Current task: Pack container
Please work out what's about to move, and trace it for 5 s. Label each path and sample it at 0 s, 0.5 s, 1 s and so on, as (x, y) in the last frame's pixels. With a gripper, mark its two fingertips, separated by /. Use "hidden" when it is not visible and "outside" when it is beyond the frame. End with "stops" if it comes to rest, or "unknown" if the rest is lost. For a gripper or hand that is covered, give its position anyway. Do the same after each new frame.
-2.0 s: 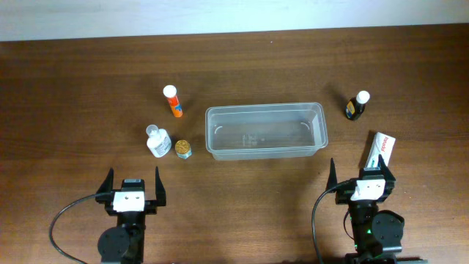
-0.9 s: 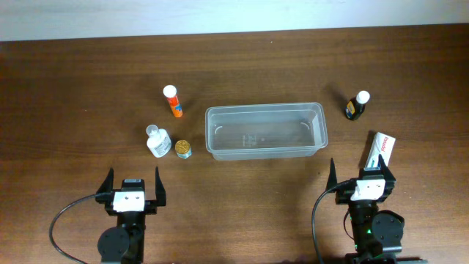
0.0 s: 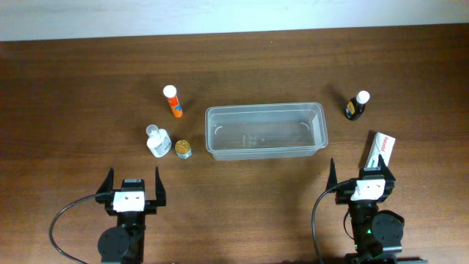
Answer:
left gripper: (111, 167)/(157, 166) (117, 164)/(162, 166) (127, 155)/(177, 172) (122, 125)/(156, 130) (132, 120)/(160, 125) (141, 122)/(170, 131) (142, 124)/(166, 130) (143, 126)/(166, 131) (145, 133)/(166, 139) (146, 134)/(163, 140) (146, 136)/(161, 141)

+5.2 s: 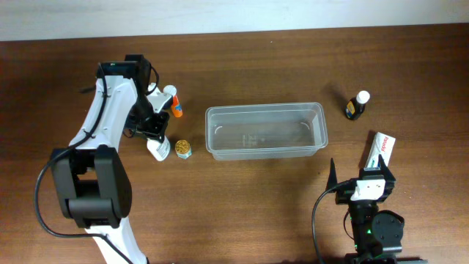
white plastic bottle: (157, 144) (157, 122) (197, 104) (227, 107) (224, 115) (221, 123) (221, 124) stops
left gripper: (147, 136)/(161, 142) (146, 116)/(163, 120) (184, 104)/(200, 109) (215, 109)/(231, 115) (215, 116)/(231, 121) (215, 123)/(230, 127) (215, 124)/(231, 127) stops

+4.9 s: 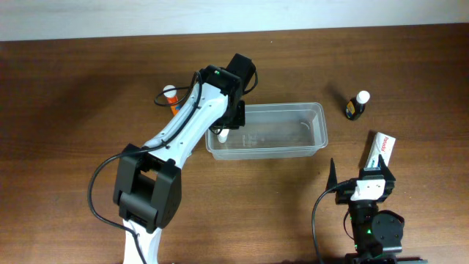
left gripper: (217, 126)/(233, 129) (213, 127)/(233, 130) (209, 121)/(234, 124) (206, 109)/(233, 112) (168, 91)/(197, 93) (155, 84)/(186, 85) (153, 83)/(183, 83) (155, 90)/(185, 90) (158, 95)/(185, 95) (162, 99)/(184, 99) (166, 100)/(181, 100)

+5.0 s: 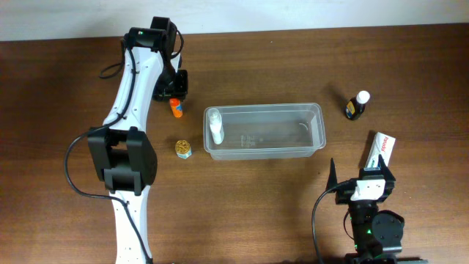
orange tube with white cap: (174, 102) (180, 89) (186, 75) (205, 80) (235, 101) (239, 114) (239, 118) stops
left gripper: (166, 100)/(181, 100) (171, 90)/(186, 90) (176, 79)/(191, 80) (195, 85)/(210, 87) (226, 105)/(242, 109) (232, 117)/(248, 120) (232, 120)/(247, 124) (231, 123)/(247, 127) stops

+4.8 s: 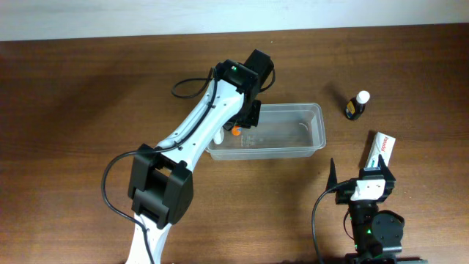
left gripper: (229, 125)/(245, 128) (229, 125)/(245, 128) (229, 125)/(245, 128) (228, 125)/(247, 129) (227, 125)/(249, 130) (227, 117)/(253, 121) (211, 103)/(239, 106) (186, 97)/(214, 99) (172, 117)/(200, 120) (169, 128)/(198, 132) (165, 139)/(194, 140)

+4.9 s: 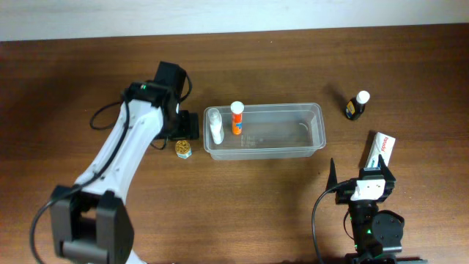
left gripper: (166, 138)/(195, 139) (163, 141)/(192, 142) (163, 144)/(192, 145) (171, 146)/(200, 148) (172, 149)/(201, 150) (172, 152)/(201, 153) (174, 152)/(196, 153) (174, 154)/(194, 155) (173, 154)/(192, 155) (172, 154)/(190, 155) (166, 151)/(184, 152)

